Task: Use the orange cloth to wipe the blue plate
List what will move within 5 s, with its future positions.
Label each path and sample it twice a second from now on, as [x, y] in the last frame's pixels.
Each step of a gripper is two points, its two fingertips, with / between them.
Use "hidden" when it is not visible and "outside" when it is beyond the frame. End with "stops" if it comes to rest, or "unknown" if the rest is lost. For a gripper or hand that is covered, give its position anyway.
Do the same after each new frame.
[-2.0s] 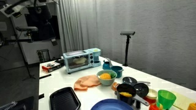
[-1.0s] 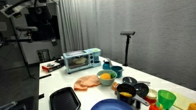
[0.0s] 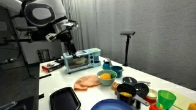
orange cloth: [87, 82] [87, 82] [87, 82] [87, 82] [87, 82] [87, 82] [87, 82] [86, 81] [86, 79] [88, 68] [89, 62]
gripper: [76, 58]/[71, 55] [82, 69]/[77, 66] [82, 74]/[77, 70] [85, 75]/[79, 73] [88, 78]/[82, 76] [86, 79]/[81, 76] [86, 82]/[82, 79] [88, 80]/[87, 79] [89, 77]/[89, 77] [92, 61]/[92, 61] [94, 55]/[94, 55]

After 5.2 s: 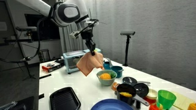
orange cloth: [89, 62] [96, 59] [100, 71] [104, 88] [109, 101] [116, 106] [118, 109] [117, 109] [111, 109] stops
gripper: [94, 55]/[94, 55] [101, 49]/[101, 49] [107, 65]/[107, 65] [112, 85]/[112, 85] [115, 93]/[115, 92] [122, 102]/[122, 101] [125, 108]/[124, 107] [122, 107]/[122, 107] outside outside outside

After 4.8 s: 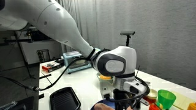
orange cloth: [112, 109] [109, 109] [106, 109] hidden [110, 109] [117, 105] [129, 109] [121, 109] [107, 109] [102, 109] [107, 104]
gripper: outside outside outside outside outside outside outside outside outside outside [109, 108]/[109, 108]

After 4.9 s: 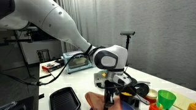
orange cloth: [104, 105] [117, 103] [113, 107] [110, 109] hidden [95, 109] [96, 109] [94, 106] [93, 102] [93, 95] [85, 84]
blue plate: [112, 108] [103, 106] [102, 108] [102, 109] stops
gripper: outside [119, 108]/[119, 107] outside outside outside outside [96, 107]/[95, 107] [93, 95]/[93, 95] [92, 94]/[92, 94] [94, 85]/[94, 85] [86, 77]/[85, 77]

